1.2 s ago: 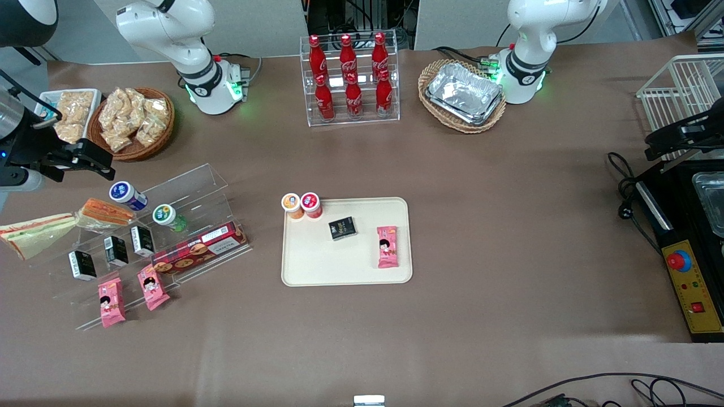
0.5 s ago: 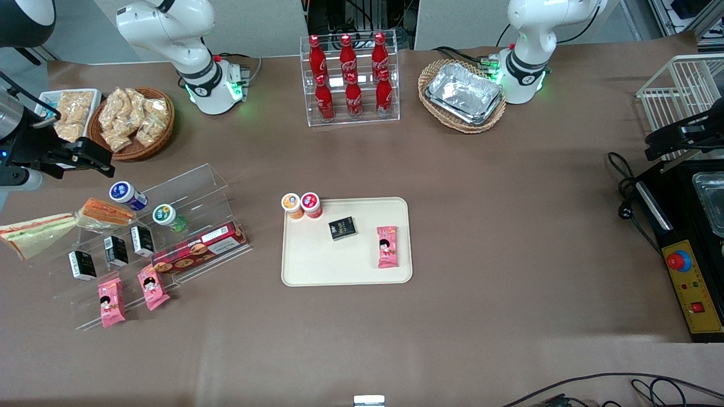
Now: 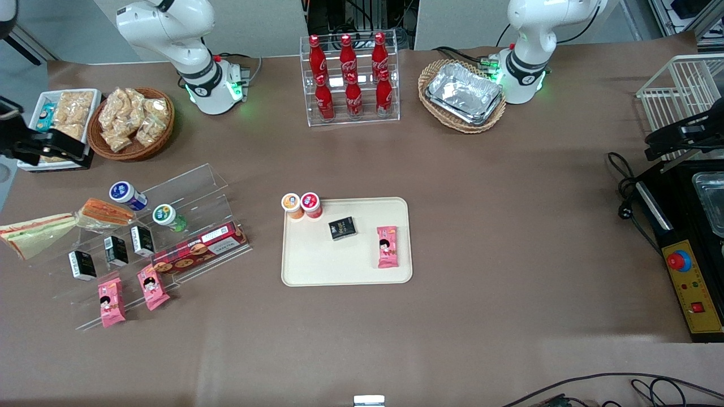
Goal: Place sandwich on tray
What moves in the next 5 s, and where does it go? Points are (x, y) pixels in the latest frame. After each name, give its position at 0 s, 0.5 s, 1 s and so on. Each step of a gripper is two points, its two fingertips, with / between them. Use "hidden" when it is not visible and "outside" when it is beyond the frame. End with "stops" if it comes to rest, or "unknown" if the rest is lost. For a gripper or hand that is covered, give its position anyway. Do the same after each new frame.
gripper: (43, 163)/(88, 164) (4, 159)/(47, 166) outside/(17, 184) outside/(7, 211) outside/(10, 225) outside/(14, 240) (4, 226)/(21, 250) (16, 230)/(32, 248) (18, 234)/(28, 243) (0, 236)/(12, 245) (7, 234)/(24, 237)

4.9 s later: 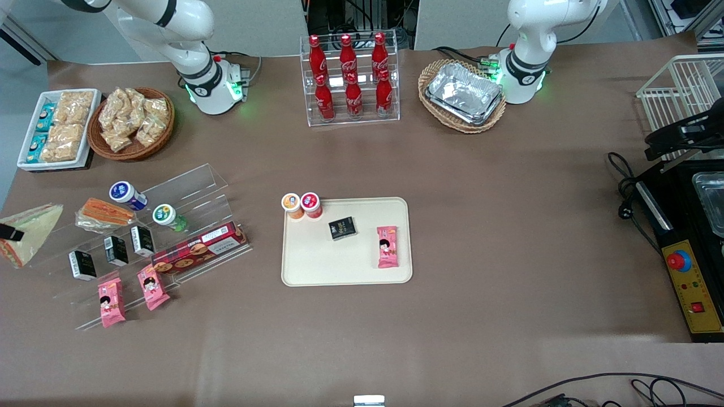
wrapped triangular sandwich: (26, 234) (105, 237) (181, 239) (242, 234) (299, 231) (322, 241) (332, 259) stops
gripper: (5, 234)/(21, 238) (80, 248)/(98, 245) (173, 241)/(190, 231) (231, 237)/(243, 221) (297, 233)/(303, 217) (332, 244)/(333, 228) (338, 262)/(338, 247) (338, 268)/(338, 250) (329, 272)/(335, 240) (248, 257)/(276, 226) (150, 215)/(196, 194)

